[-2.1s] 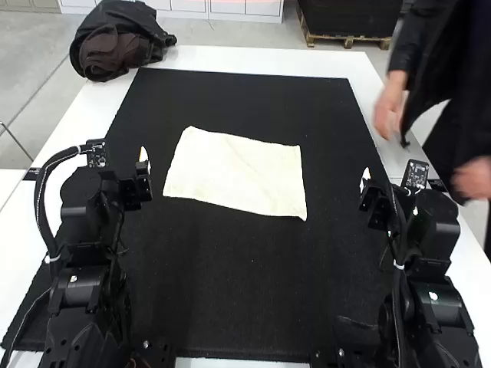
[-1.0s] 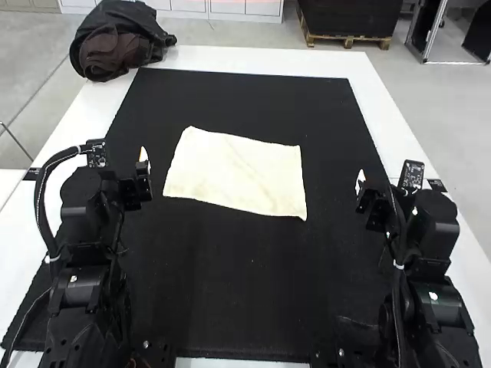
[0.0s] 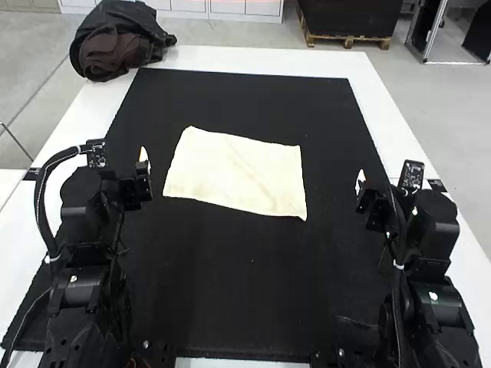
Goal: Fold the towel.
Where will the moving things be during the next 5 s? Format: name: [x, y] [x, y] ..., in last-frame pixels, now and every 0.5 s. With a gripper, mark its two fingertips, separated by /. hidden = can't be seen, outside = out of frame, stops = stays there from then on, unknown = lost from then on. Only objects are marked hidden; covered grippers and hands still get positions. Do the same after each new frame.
robot's left gripper: [102, 159]/[142, 151] [103, 161]/[143, 152] [103, 161]/[142, 151] [103, 161]/[142, 151] [103, 159]/[142, 150] [81, 101]/[128, 104] [91, 27]/[136, 34] [133, 122]/[165, 126] [147, 143]/[176, 144] [156, 145]/[182, 145] [166, 136]/[190, 137]
robot's right gripper: [364, 172]/[402, 175] [364, 172]/[402, 175] [364, 172]/[402, 175] [363, 172]/[402, 175] [363, 171]/[402, 173] [385, 125]/[433, 120] [372, 53]/[412, 51] [332, 157]/[360, 162] [308, 155]/[334, 155] [301, 153]/[325, 152] [297, 152]/[320, 152]

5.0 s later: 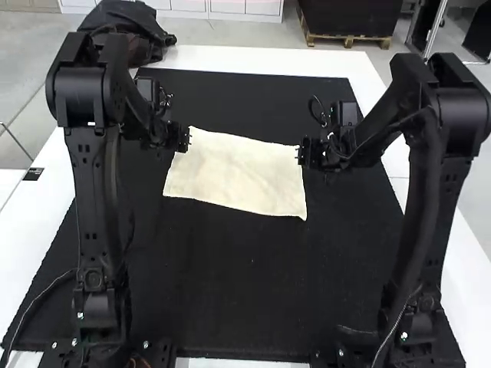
robot's left gripper: [166, 136]/[190, 137] [168, 137]/[191, 139] [168, 130]/[192, 132] [169, 140]/[192, 142] [168, 140]/[191, 143] [173, 141]/[184, 142] [181, 140]/[181, 140] [181, 138]/[181, 138] [180, 127]/[180, 127] [174, 127]/[174, 127] [174, 130]/[174, 130]
robot's right gripper: [297, 152]/[320, 152] [294, 149]/[316, 149] [291, 146]/[312, 147] [290, 149]/[311, 149] [289, 149]/[310, 149] [297, 150]/[303, 150] [298, 150]/[298, 150] [298, 151]/[298, 151] [300, 135]/[300, 135] [301, 125]/[301, 125] [299, 138]/[299, 138]

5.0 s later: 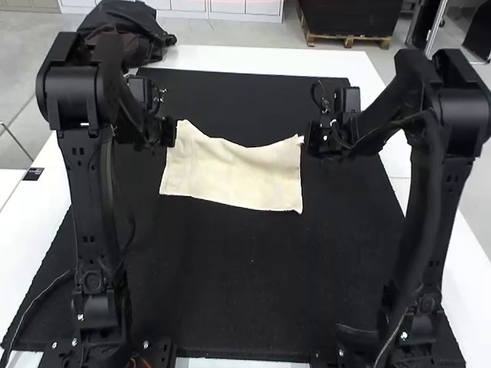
cream towel: [232, 172] [232, 169] [233, 173] [233, 174] [233, 176] [232, 182] [233, 189] stops
robot's left gripper: [174, 130]/[174, 130] [173, 124]/[174, 124] [173, 133]/[173, 133] [166, 135]/[166, 135] [163, 144]/[163, 144] [162, 152]/[162, 152] [161, 170]/[161, 170] [143, 170]/[171, 172] [129, 166]/[158, 166] stops
robot's right gripper: [299, 138]/[299, 138] [300, 130]/[300, 130] [304, 133]/[304, 133] [308, 144]/[308, 144] [309, 152]/[309, 152] [309, 165]/[309, 165] [308, 185]/[308, 185] [296, 192]/[314, 199] [294, 187]/[313, 196] [294, 176]/[313, 185] [290, 178]/[309, 186]

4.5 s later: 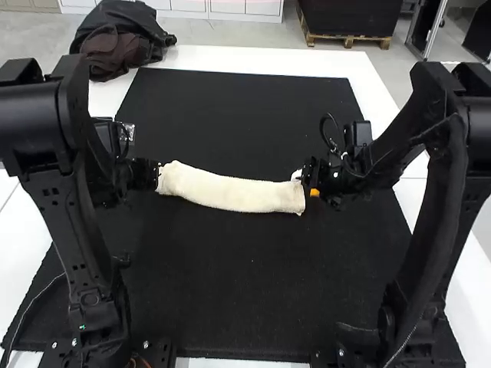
cream towel: [232, 192] [232, 190] [231, 188] [229, 185] [221, 182] [211, 182] [202, 182] [197, 181] [192, 181] stops
robot's left gripper: [129, 164]/[158, 164] [129, 165]/[158, 164] [128, 165]/[158, 163] [121, 161]/[152, 157] [117, 161]/[148, 157] [112, 156]/[144, 151] [101, 158]/[133, 151] stops
robot's right gripper: [294, 176]/[313, 185] [290, 178]/[309, 186] [290, 195]/[290, 195] [291, 166]/[291, 166] [262, 155]/[262, 155] [229, 157]/[229, 157] [202, 159]/[202, 159] [185, 159]/[186, 159] [174, 156]/[188, 155] [186, 128]/[191, 128] [184, 141]/[184, 141]

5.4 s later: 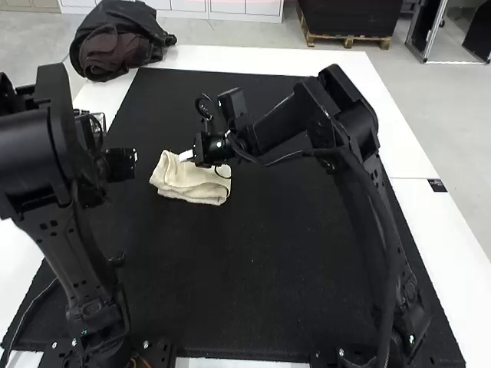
robot's left gripper: [99, 158]/[132, 152] [98, 151]/[131, 146] [98, 152]/[132, 146] [96, 140]/[130, 135] [94, 136]/[129, 131] [96, 140]/[130, 135] [95, 139]/[130, 134] [93, 135]/[129, 128] [86, 79]/[126, 74] [100, 38]/[143, 34] [68, 7]/[125, 9]
robot's right gripper: [180, 154]/[180, 154] [178, 165]/[178, 165] [168, 185]/[168, 185] [166, 181]/[166, 181] [166, 164]/[166, 164] [170, 172]/[170, 172] [157, 161]/[175, 166] [167, 105]/[186, 115] [202, 17]/[226, 24] outside outside

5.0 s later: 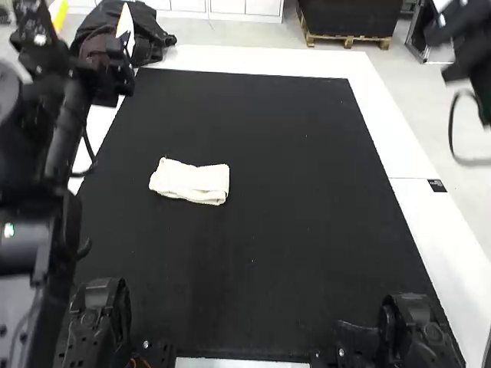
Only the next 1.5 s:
robot's left gripper: [68, 7]/[125, 9] [56, 28]/[115, 30] [98, 98]/[145, 105] [108, 158]/[147, 152]
robot's right gripper: outside [472, 2]/outside [390, 118]/[439, 122] [366, 170]/[405, 173]

